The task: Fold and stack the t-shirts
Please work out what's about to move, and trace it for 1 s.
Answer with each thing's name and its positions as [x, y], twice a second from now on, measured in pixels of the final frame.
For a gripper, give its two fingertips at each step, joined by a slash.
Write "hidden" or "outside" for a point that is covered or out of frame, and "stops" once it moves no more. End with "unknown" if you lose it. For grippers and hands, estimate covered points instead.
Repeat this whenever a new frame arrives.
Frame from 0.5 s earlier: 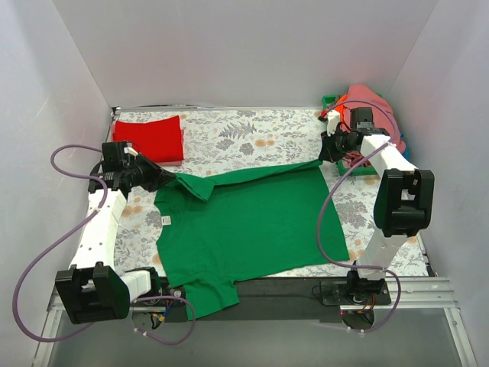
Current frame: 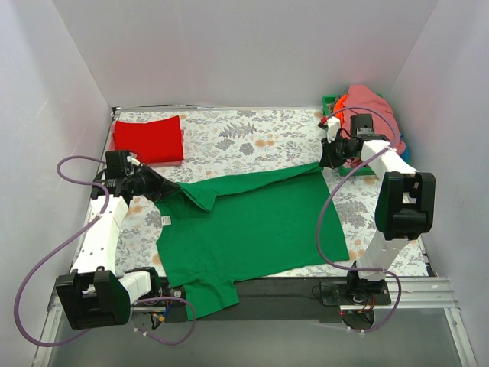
robot's left gripper: [179, 187]/[180, 186] [180, 195]/[181, 194] [182, 207]/[183, 206]

